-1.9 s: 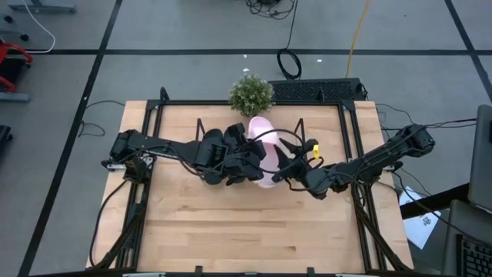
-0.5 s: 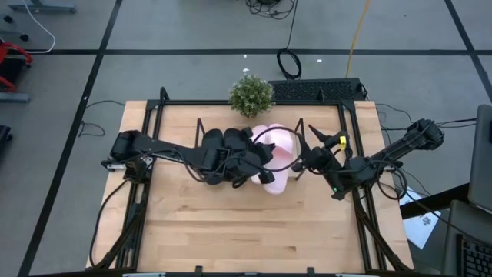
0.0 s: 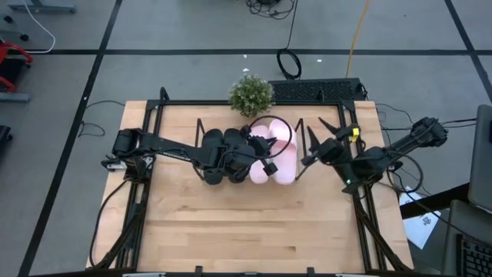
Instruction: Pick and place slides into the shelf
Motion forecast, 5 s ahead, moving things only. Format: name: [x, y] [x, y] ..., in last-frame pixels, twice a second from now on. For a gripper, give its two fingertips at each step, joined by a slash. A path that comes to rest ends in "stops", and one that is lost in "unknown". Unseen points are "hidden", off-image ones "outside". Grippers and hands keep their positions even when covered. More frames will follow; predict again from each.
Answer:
robot's left gripper: [277, 139]/[277, 139] [280, 140]/[280, 140] [281, 139]/[281, 139] [280, 138]/[280, 138] [279, 137]/[279, 137] [280, 138]/[280, 138] [279, 140]/[279, 140] [279, 142]/[280, 142] [279, 143]/[280, 144] [279, 144]/[280, 146] [277, 141]/[283, 151]

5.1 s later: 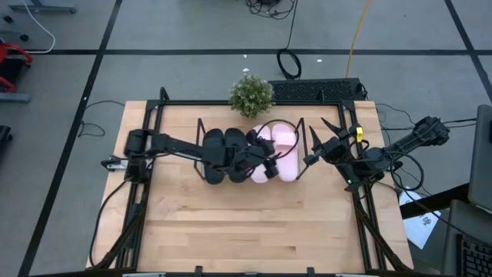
robot's left gripper: [275, 142]/[282, 153] [216, 132]/[224, 141] [188, 150]/[194, 157] [188, 158]/[193, 166] [189, 161]/[192, 169] [193, 165]/[195, 174] [193, 170]/[194, 179] [194, 169]/[195, 179] [198, 163]/[199, 172] [198, 173]/[198, 182] [198, 171]/[199, 179]
robot's right gripper: [311, 126]/[321, 118] [319, 119]/[330, 112] [334, 116]/[345, 110] [330, 130]/[338, 123] [335, 138]/[339, 130] [331, 156]/[333, 147] [332, 171]/[331, 162] [335, 174]/[333, 163] [332, 165]/[332, 155] stops

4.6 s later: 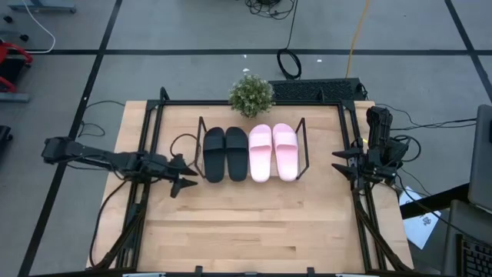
robot's left gripper: [198, 176]/[198, 184] [198, 173]/[198, 181] [195, 185]/[194, 193] [194, 196]/[190, 205] [191, 195]/[187, 206] stops

